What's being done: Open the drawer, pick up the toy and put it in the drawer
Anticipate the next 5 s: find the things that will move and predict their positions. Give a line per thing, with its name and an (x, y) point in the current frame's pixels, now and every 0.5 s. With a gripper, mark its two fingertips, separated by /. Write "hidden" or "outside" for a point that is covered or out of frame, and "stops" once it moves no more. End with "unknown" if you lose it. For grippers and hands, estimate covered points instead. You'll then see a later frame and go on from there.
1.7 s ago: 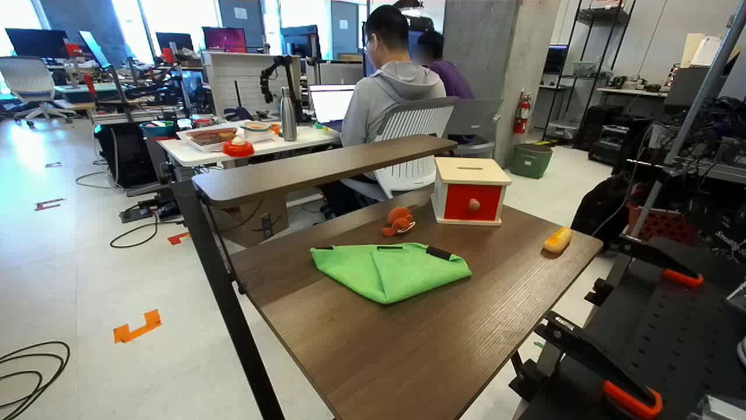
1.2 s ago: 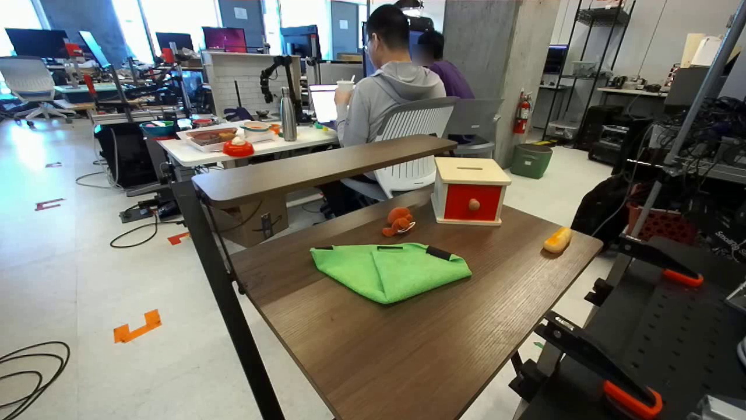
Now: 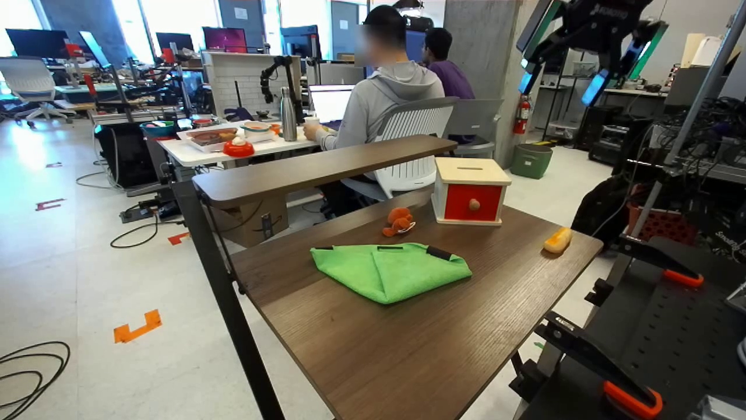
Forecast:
gripper: (583, 105)/(525, 95) (550, 145)/(499, 137) (525, 183)/(477, 179) (512, 197)/(467, 193) (507, 198)/(465, 194) (504, 202)/(463, 199) (496, 206)/(460, 205) (483, 211)/(470, 211) (482, 211)/(470, 212) (482, 213)/(471, 213) (486, 219)/(474, 220)

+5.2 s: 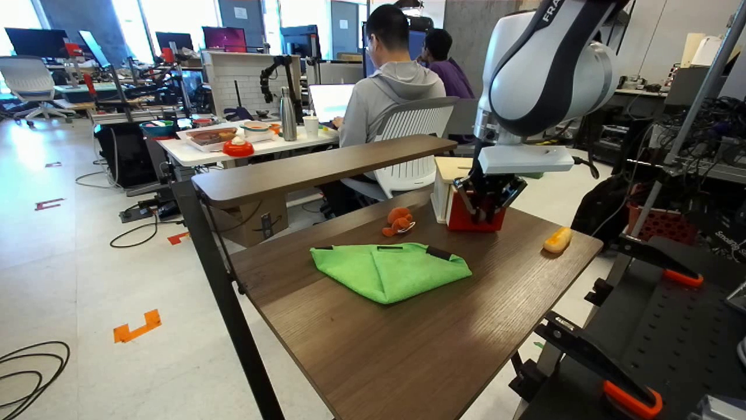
gripper: (487, 222)/(475, 223) (489, 227)/(477, 227) (490, 232)/(478, 232) (498, 247)/(477, 248) (517, 257)/(472, 260) (507, 241)/(460, 242) (462, 187)/(415, 179) (442, 181)/(398, 172) (433, 204)/(392, 198) (424, 217)/(384, 213) (414, 226)/(386, 224)

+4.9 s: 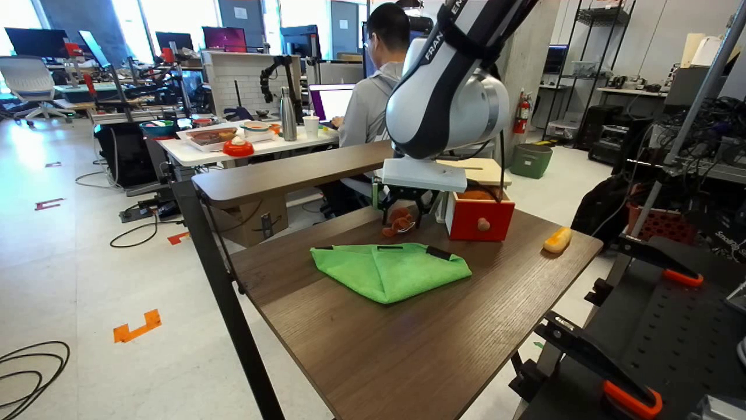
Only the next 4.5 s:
orange plush toy: (399, 222) (401, 216) (408, 209) (449, 177) (479, 164) (490, 181) (491, 191) stops
gripper: (416, 225)/(385, 223) (403, 224)/(394, 224) (410, 213)/(405, 212) (453, 183)/(447, 182) (484, 165)/(478, 163) (493, 189)/(488, 188) (494, 198)/(488, 197) (500, 202)/(481, 196) (507, 199)/(468, 188) (511, 191)/(467, 179)

